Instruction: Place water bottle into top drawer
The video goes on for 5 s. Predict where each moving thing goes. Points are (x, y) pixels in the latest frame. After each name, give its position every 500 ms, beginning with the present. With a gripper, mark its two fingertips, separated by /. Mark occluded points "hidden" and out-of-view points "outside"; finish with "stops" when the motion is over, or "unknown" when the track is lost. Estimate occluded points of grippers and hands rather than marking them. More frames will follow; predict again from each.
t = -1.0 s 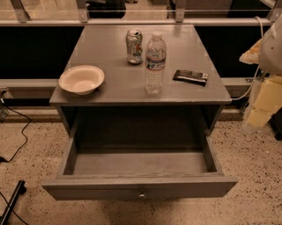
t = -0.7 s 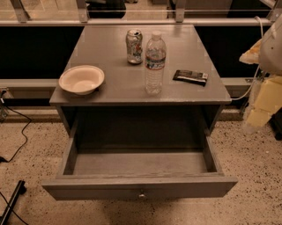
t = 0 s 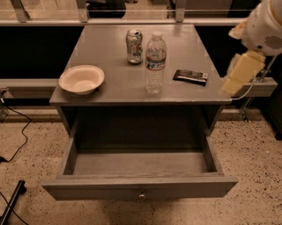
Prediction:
clear plastic water bottle: (155, 64) (155, 64) (155, 64) (155, 64) (155, 64) (155, 64) (155, 64) (154, 64) (154, 64) (157, 63) (171, 82)
robot gripper: (224, 94)/(230, 34) (196, 63)/(210, 10) (170, 57)/(185, 12) (152, 63)/(165, 24) (150, 67)/(161, 30) (148, 68)/(160, 32) (147, 68)/(159, 33) (143, 59)/(151, 41) (142, 57)/(149, 42) (145, 56)/(151, 38) (159, 78)/(164, 55)

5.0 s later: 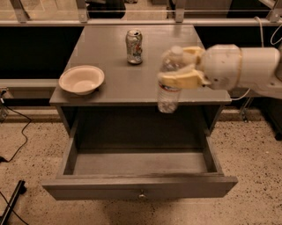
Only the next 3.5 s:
clear plastic water bottle: (171, 82) (187, 108) (194, 116) (187, 127) (183, 143) (182, 150) (182, 152) (181, 152)
robot gripper: (159, 78)/(164, 55) (177, 103)/(182, 82) (183, 111)/(189, 91) (178, 122)/(183, 103) (176, 138)/(181, 122) (175, 146)/(178, 130) (174, 151)/(178, 131) (173, 152)/(178, 130)

